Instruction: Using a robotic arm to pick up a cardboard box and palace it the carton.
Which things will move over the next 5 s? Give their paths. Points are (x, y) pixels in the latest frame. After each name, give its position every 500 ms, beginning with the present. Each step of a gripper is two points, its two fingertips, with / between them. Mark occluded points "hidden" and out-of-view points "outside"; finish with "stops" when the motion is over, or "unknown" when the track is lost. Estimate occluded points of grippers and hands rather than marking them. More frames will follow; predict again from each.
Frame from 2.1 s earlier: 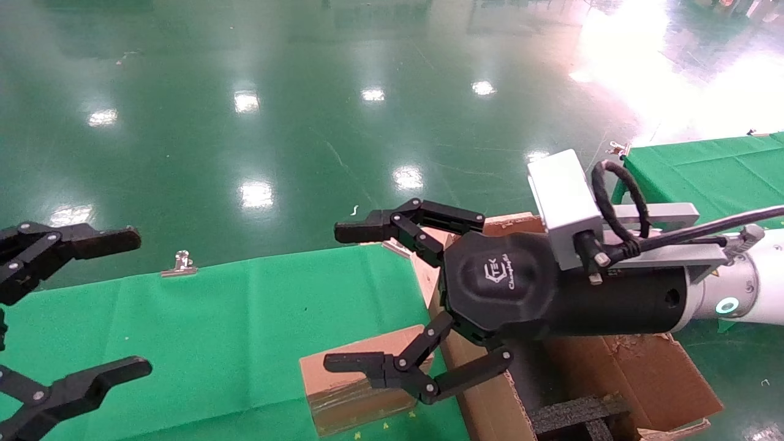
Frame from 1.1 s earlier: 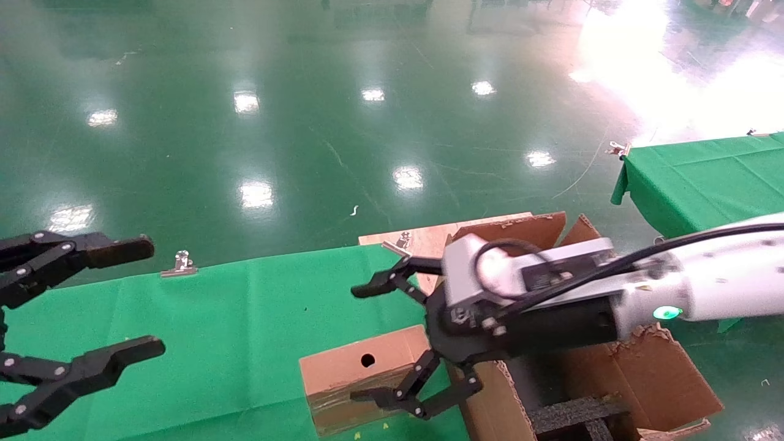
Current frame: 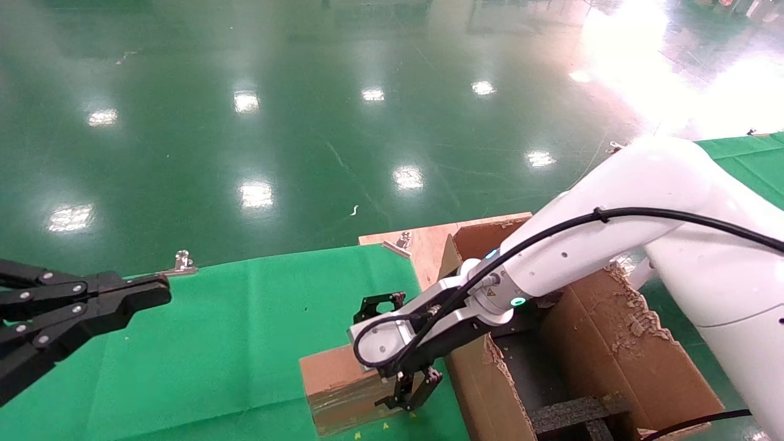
small cardboard box: (368, 380) (368, 380) (367, 382) (365, 374) (380, 297) (412, 201) (483, 211) (601, 241) (613, 253) (622, 265) (622, 280)
robot's left gripper: (71, 319)/(70, 309) (71, 321)/(70, 307) (67, 341)/(63, 291) (50, 374)/(45, 271) (38, 389)/(33, 265) stops
robot's right gripper: (381, 396)/(359, 340) (382, 394)/(360, 341) (376, 391)/(360, 350) (369, 379)/(361, 360) (383, 294)/(378, 280) (417, 214)/(413, 200) (511, 211)/(509, 197) (610, 243)/(610, 231) (618, 251)/(619, 239) (627, 254)/(633, 247) (629, 259)/(636, 256)

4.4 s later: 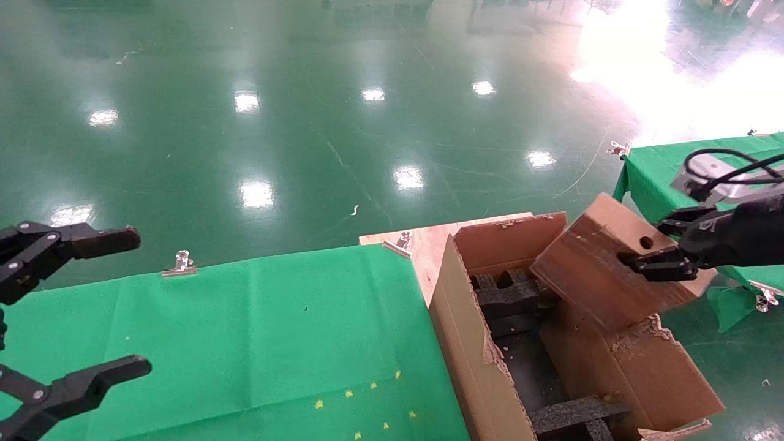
small cardboard box: (622, 262) (622, 277) (622, 292) (617, 306) (612, 320) (604, 330) (594, 335) (587, 340) (583, 344) (582, 344) (570, 351)
robot's right gripper: (625, 253)/(630, 245) (629, 258)/(636, 254) (634, 272)/(641, 270) (641, 293)/(648, 291) (623, 305)/(630, 303) (603, 314)/(609, 313) (588, 322)/(595, 320) (579, 333)/(585, 331) (576, 338)/(582, 335) (575, 336)/(587, 332) (571, 320)/(595, 311)

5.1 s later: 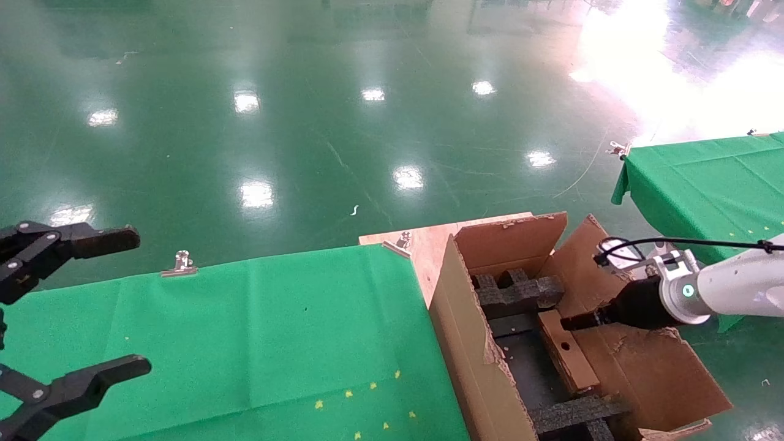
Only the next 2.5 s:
robot's right gripper: (569, 312)/(596, 303) (532, 246)/(563, 231) (500, 220)/(530, 200) (482, 227)/(511, 206) (428, 242)/(452, 212) (381, 264)/(401, 218)

